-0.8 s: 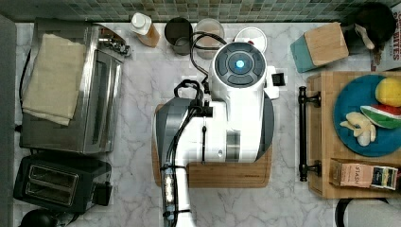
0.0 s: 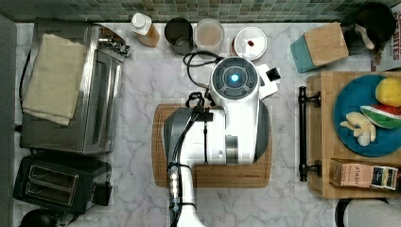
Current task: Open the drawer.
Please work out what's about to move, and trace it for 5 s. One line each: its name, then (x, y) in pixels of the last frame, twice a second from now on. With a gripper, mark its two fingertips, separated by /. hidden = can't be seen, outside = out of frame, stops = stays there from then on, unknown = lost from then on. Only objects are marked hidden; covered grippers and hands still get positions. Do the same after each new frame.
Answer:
wooden drawer with black handle: (355, 134) (355, 134) (355, 134) (355, 134) (355, 134) (355, 134) (355, 134) (353, 134) (350, 134) (347, 134) (332, 134)
robot gripper: (212, 102)/(241, 93) (234, 117)/(259, 103) (271, 133)/(295, 117) (296, 144)/(320, 129) (296, 145)/(320, 132) (292, 146)/(315, 134) (292, 149)/(314, 138) (291, 148)/(310, 139) (290, 145)/(305, 139) (289, 143)/(300, 138) (276, 140)/(283, 136)

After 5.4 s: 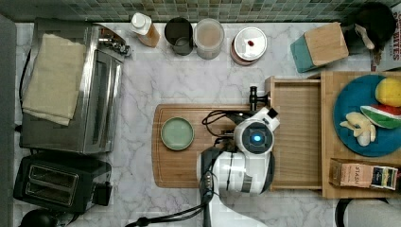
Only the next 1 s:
wooden drawer with black handle: (306, 134) (292, 134) (289, 134)
robot gripper: (250, 137)/(258, 134) (235, 136)/(243, 133) (228, 139)/(244, 130)

